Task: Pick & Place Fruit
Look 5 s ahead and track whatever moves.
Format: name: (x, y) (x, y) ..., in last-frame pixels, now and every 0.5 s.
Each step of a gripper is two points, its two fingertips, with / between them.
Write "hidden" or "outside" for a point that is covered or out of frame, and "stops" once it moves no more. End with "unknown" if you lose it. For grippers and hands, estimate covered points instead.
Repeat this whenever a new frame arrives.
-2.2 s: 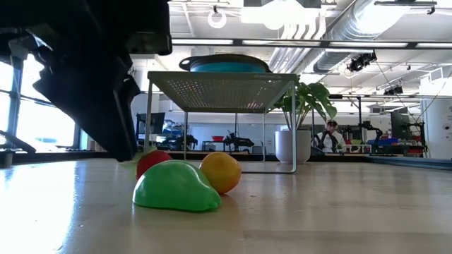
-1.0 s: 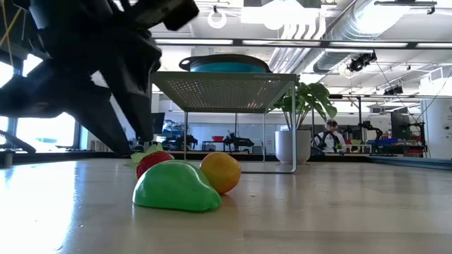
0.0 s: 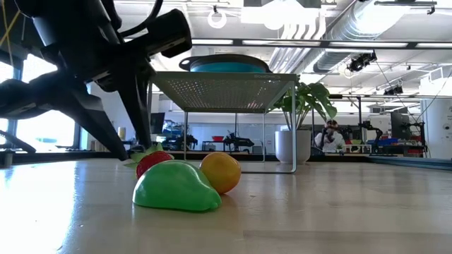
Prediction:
red toy strawberry: (153, 166) (154, 166) (155, 166) (155, 166) (157, 162) (179, 106) (218, 25) (233, 10) (223, 33) (218, 48) hidden
robot's left gripper: (130, 146)/(151, 137) (150, 147)/(170, 137) (142, 161)/(163, 151) (146, 159)/(159, 153) (159, 153)/(160, 152) (183, 88)/(183, 87) (222, 1)/(222, 1) outside (228, 14)/(228, 14) (217, 47)/(217, 47) (218, 53)/(221, 51)

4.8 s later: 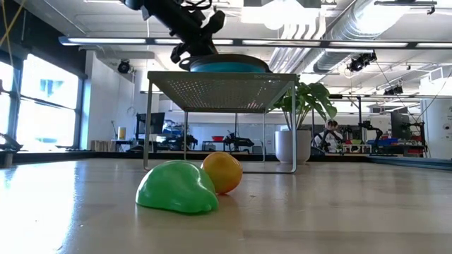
robot's left gripper: (220, 52)/(220, 52) (217, 48)/(223, 43) (232, 17)/(232, 17) outside outside outside outside (215, 47)/(219, 44) (201, 98)/(249, 72) (219, 93)/(274, 59) (225, 93)/(281, 57)

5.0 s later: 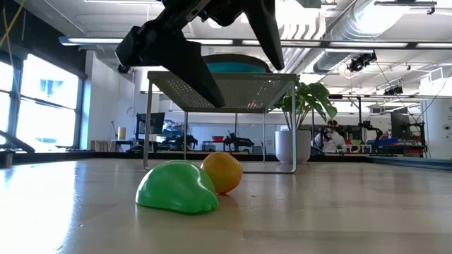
round orange toy fruit: (221, 173) (221, 173) (221, 173) (221, 173) (221, 172) (222, 172) (219, 172) (215, 171) (199, 161) (190, 140) (204, 77)
robot's left gripper: (225, 93)/(281, 57) (210, 107)/(275, 71) (192, 153)/(256, 133) (194, 160)/(256, 143) (185, 166)/(245, 153) (179, 171)/(239, 159) (187, 176)/(246, 164) (195, 183)/(235, 176) (196, 182)/(223, 178) (179, 143)/(202, 138) (193, 64)/(212, 54)

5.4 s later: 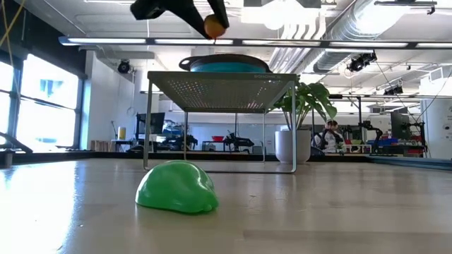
round orange toy fruit: (215, 26) (218, 25) (215, 49) (211, 53) hidden hidden hidden hidden hidden hidden hidden
robot's left gripper: (212, 30)/(226, 21) (216, 26)/(225, 19) (214, 46)/(221, 42) (209, 53)/(217, 49) (208, 57)/(222, 50) (210, 41)/(224, 30) (204, 12)/outside outside (187, 7)/outside (150, 60)/(209, 31) (87, 90)/(159, 77)
robot's right gripper: outside outside outside/(304, 2) (295, 7)/(303, 14) (294, 7)/(302, 15) (294, 7)/(302, 15) (293, 5)/(300, 14) outside/(297, 11) (296, 1)/(298, 13) stops

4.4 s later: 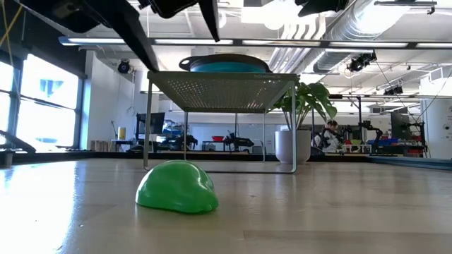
robot's left gripper: (161, 54)/(218, 25) (97, 79)/(166, 65) (114, 140)/(192, 123) (133, 146)/(207, 127) (149, 142)/(225, 117) (167, 141)/(237, 116) (165, 142)/(234, 117) (151, 146)/(213, 128) (148, 143)/(204, 129) (160, 129)/(213, 113) (159, 130)/(214, 113)
robot's right gripper: (297, 4)/(299, 16) (297, 4)/(299, 16) (298, 19)/(300, 29) stops

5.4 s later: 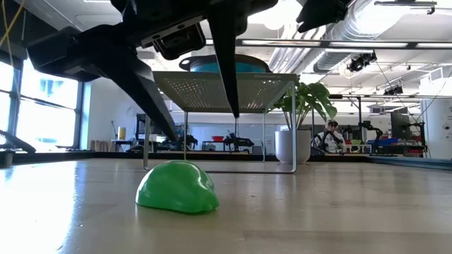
green toy pear half: (177, 188) (177, 188) (177, 188) (180, 189) (191, 188) (207, 186) stops
robot's left gripper: (177, 126)/(234, 104) (171, 125)/(234, 102) (137, 161)/(210, 143) (137, 161)/(207, 143) (161, 155)/(238, 129) (152, 197)/(228, 177) (150, 200)/(227, 180) (149, 201)/(227, 182) (155, 200)/(230, 180) stops
robot's right gripper: (298, 22)/(300, 32) (298, 22)/(300, 31) (297, 22)/(299, 31) (293, 13)/(294, 24) (296, 17)/(297, 28) (301, 12)/(300, 28) outside/(302, 20) outside outside (352, 19)/(352, 20) (353, 22)/(353, 22)

